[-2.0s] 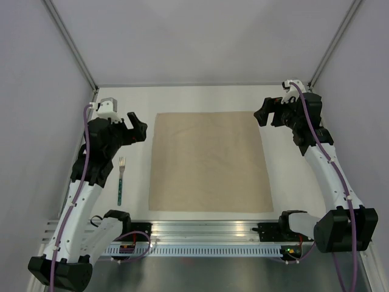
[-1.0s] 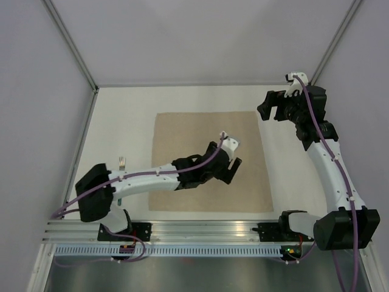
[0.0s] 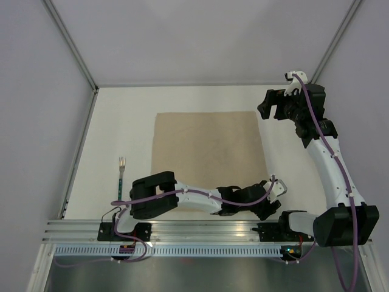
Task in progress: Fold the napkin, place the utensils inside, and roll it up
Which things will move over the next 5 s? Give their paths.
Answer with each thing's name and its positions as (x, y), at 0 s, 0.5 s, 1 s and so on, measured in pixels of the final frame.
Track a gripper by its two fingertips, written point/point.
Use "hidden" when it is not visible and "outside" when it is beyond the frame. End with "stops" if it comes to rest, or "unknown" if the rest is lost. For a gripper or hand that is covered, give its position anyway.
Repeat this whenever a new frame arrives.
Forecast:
beige cloth napkin: (209, 162) (209, 162) (209, 162) (209, 162) (207, 161) (201, 156) (194, 150) (189, 146) (188, 144) stops
robot's left gripper: (268, 200)/(275, 211) (268, 205)/(272, 214) (269, 205)/(270, 207) (269, 203)/(269, 203) (257, 177)/(257, 177) (226, 145)/(226, 145) (200, 125)/(200, 125) (184, 111)/(184, 111) (175, 109)/(175, 109) (169, 110)/(169, 110) (164, 111)/(164, 111)
robot's right gripper: (260, 106)/(280, 104) (260, 106)/(279, 104) (259, 106)/(279, 104) (259, 107)/(279, 104) (259, 107)/(278, 104) (258, 108)/(277, 105) (257, 109)/(276, 106) (255, 110)/(274, 108) stops

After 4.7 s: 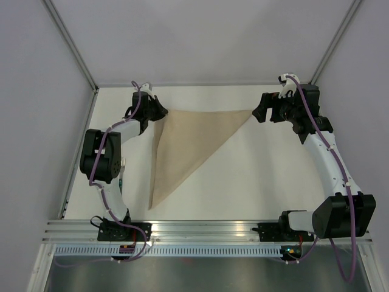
robot's left gripper: (167, 111)/(167, 111) (163, 110)/(163, 110) (160, 111)/(160, 111) (161, 108)/(161, 108) (160, 108)/(160, 108) (153, 110)/(161, 106) (141, 117)/(150, 112) (122, 162)/(130, 154) (117, 170)/(125, 164) stops
robot's right gripper: (254, 112)/(272, 109) (253, 113)/(271, 110) (253, 113)/(271, 110) (253, 113)/(271, 110) (253, 114)/(271, 111) (252, 114)/(270, 111) (246, 120)/(262, 115) (242, 128)/(256, 122) (239, 132)/(251, 126) stops

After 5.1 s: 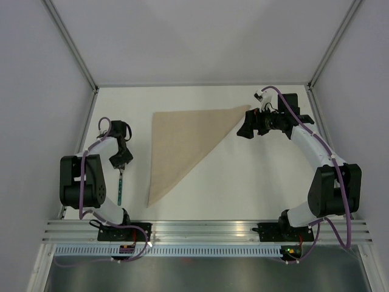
green-handled fork: (121, 181) (124, 179) (128, 177) (129, 176) (129, 176) (126, 166) (163, 142) (197, 142) (202, 148) (202, 151) (202, 152)
robot's left gripper: (119, 167)/(126, 164) (122, 163)/(125, 161) (122, 161)/(125, 159) (123, 167)/(129, 163) (127, 176)/(131, 173) (126, 169)/(126, 169) (157, 122)/(157, 122) (201, 142)/(201, 142) (206, 145)/(206, 145) (205, 149)/(205, 149) (205, 151)/(205, 151)
robot's right gripper: (238, 133)/(250, 127) (238, 133)/(250, 127) (238, 132)/(250, 126) (237, 133)/(249, 127) (237, 134)/(249, 128) (237, 134)/(249, 128) (238, 135)/(250, 129) (248, 125)/(262, 118) stops

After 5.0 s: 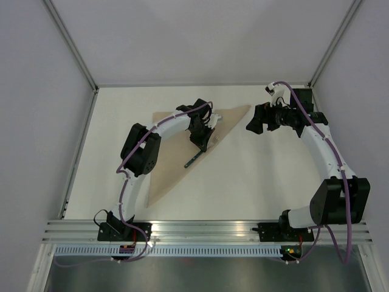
robot's left gripper: (205, 151)/(205, 151) (206, 150)/(206, 150) (205, 150)/(206, 150) (204, 146)/(208, 149) (170, 105)/(177, 107) (133, 102)/(143, 102) (128, 106)/(139, 105) (122, 106)/(134, 106) (123, 107)/(134, 107) (124, 109)/(135, 108) (127, 110)/(138, 110)
robot's right gripper: (248, 127)/(261, 121) (247, 127)/(261, 121) (247, 128)/(261, 122) (247, 128)/(260, 122) (227, 139)/(239, 129) (177, 186)/(180, 170) (158, 209)/(158, 195) (149, 211)/(148, 198) (149, 205)/(149, 200) (148, 200)/(148, 199) (154, 172)/(154, 172)

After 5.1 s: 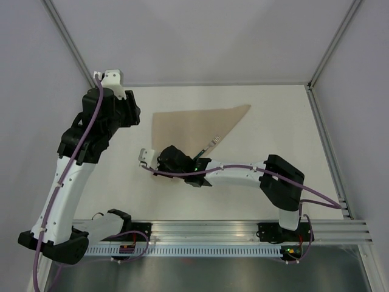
beige cloth napkin: (188, 138) (191, 134) (194, 132) stops
robot's left gripper: (128, 110)/(139, 110) (134, 109)/(144, 109) (140, 110)/(150, 110) (146, 112)/(156, 112) (149, 115)/(158, 115) (151, 116)/(160, 116) (153, 117)/(162, 117) (154, 119)/(163, 119) stops
robot's right gripper: (159, 163)/(159, 163) (193, 133)/(193, 133) (213, 129)/(213, 129) (217, 130)/(217, 130) (216, 136)/(223, 130) (235, 105)/(244, 101) (248, 111)/(256, 113) (246, 107)/(252, 111) (247, 107)/(249, 108) (243, 106)/(243, 106) (229, 108)/(229, 108)

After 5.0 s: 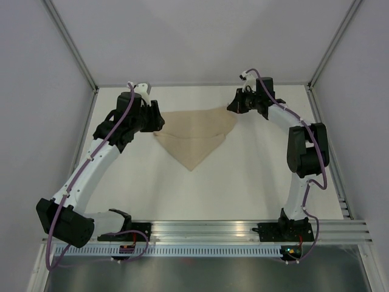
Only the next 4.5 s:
robot's left gripper: (155, 122)/(164, 121) (156, 121)/(164, 121) (156, 121)/(164, 121) (157, 123)/(165, 123) (156, 123)/(166, 122) (155, 119)/(164, 118) (154, 143)/(154, 143) (153, 147)/(153, 147) (157, 137)/(157, 137) (161, 130)/(161, 130)
robot's right gripper: (228, 108)/(228, 108) (203, 131)/(203, 131) (194, 153)/(194, 153) (192, 156)/(192, 156) (192, 161)/(193, 158) (197, 154)/(199, 146) (215, 118)/(217, 116) (218, 120)/(219, 120) (222, 131)/(222, 131) (223, 145)/(223, 145)

